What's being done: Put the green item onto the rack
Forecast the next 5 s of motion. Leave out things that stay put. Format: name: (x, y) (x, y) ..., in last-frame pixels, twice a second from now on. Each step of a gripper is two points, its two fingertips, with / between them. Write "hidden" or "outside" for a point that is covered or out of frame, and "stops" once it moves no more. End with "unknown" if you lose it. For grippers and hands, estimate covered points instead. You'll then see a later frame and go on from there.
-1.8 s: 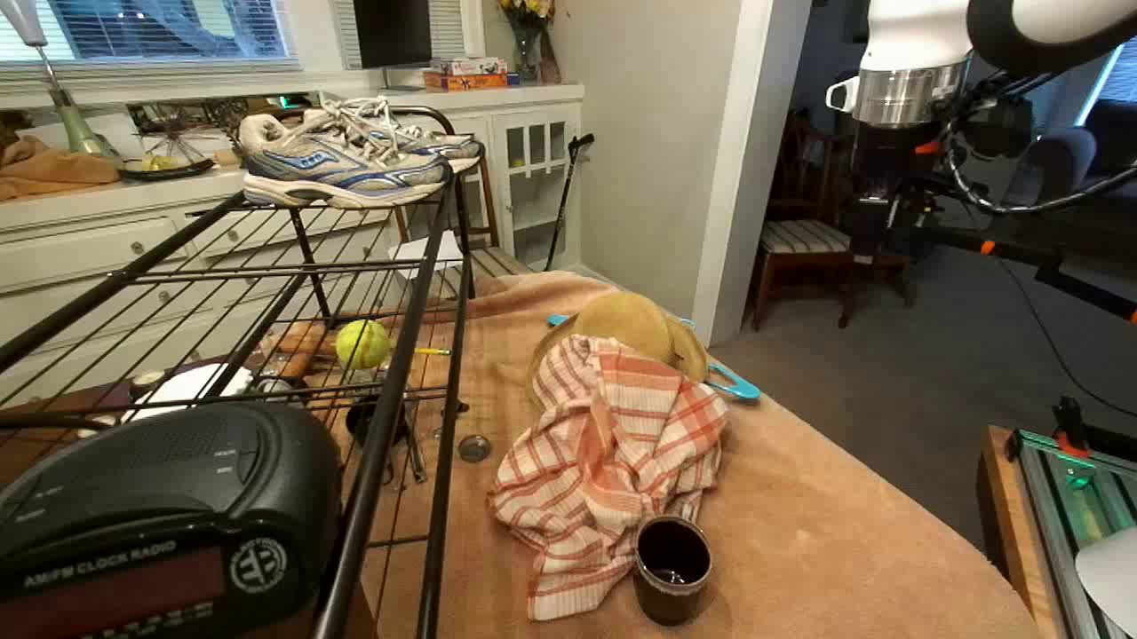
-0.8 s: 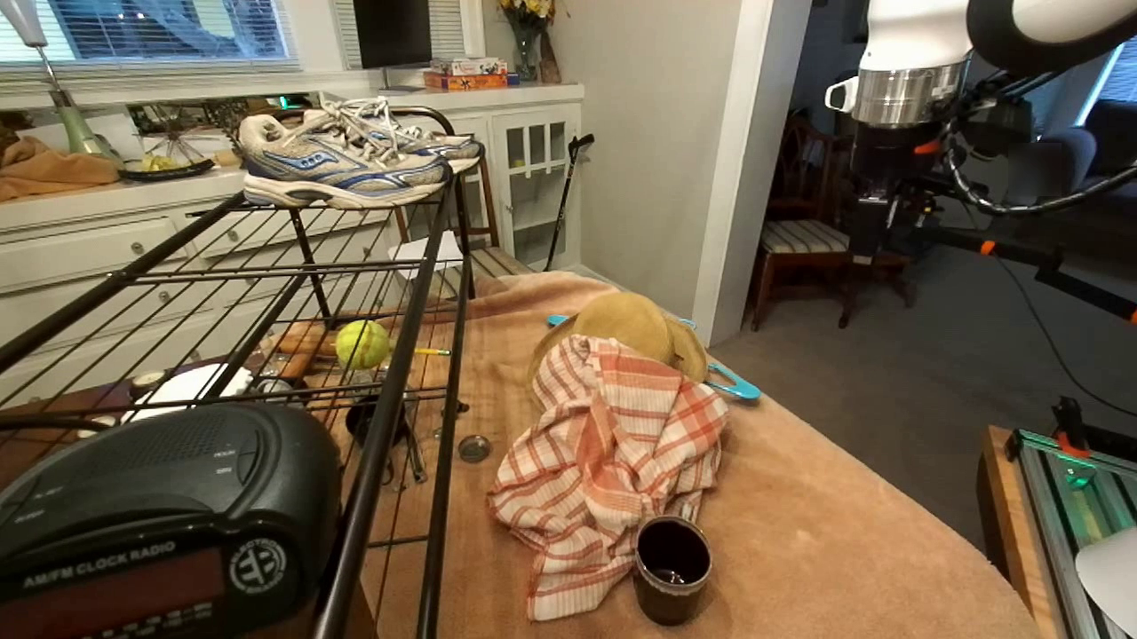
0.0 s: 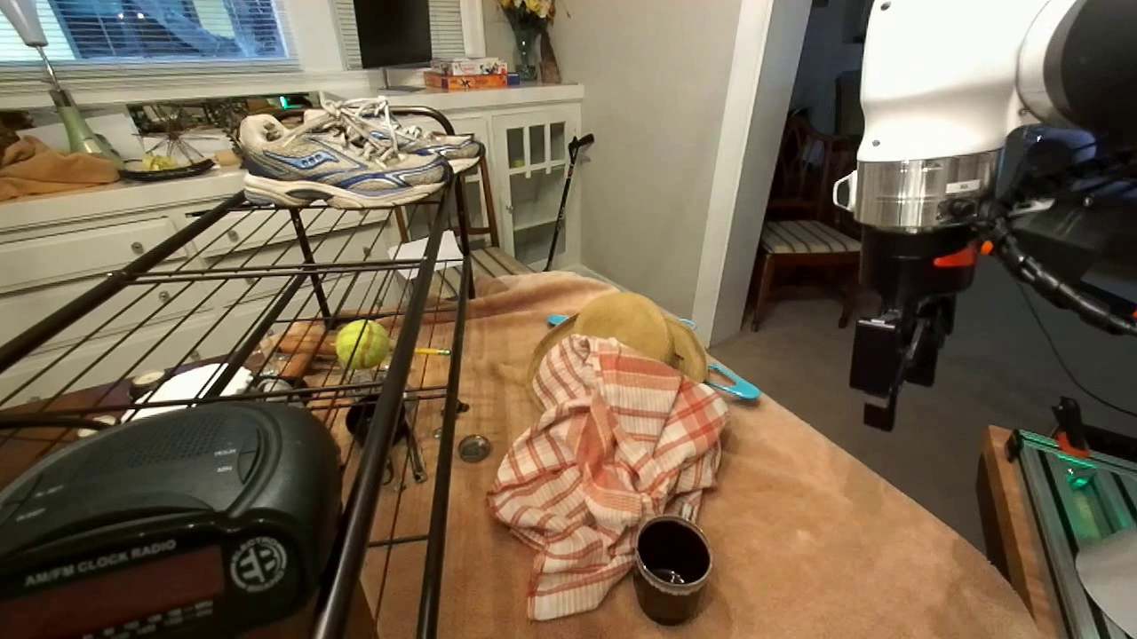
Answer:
gripper: (914, 379)/(879, 421) (905, 472)/(843, 513) (816, 535)/(743, 575) (775, 579)/(703, 630) (768, 587)/(695, 637) outside outside outside outside outside outside

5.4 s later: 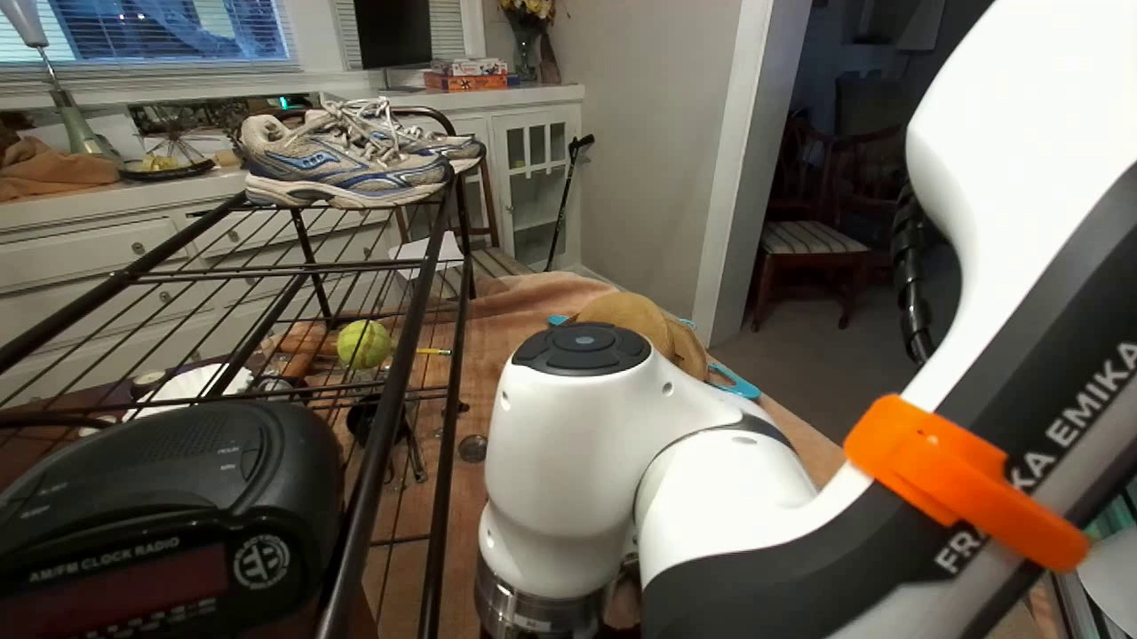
flat green packet: hidden hidden hidden (445, 460) (249, 305) (242, 266) (162, 358) (178, 353) stops
gripper: outside outside (569, 525)/(567, 525) (471, 359)/(469, 358) (367, 229)/(365, 227) (361, 216)/(360, 215) (311, 319)/(310, 317) (292, 335)/(271, 305) (299, 316)/(184, 229) (384, 307)/(183, 226) (618, 221)/(482, 208)

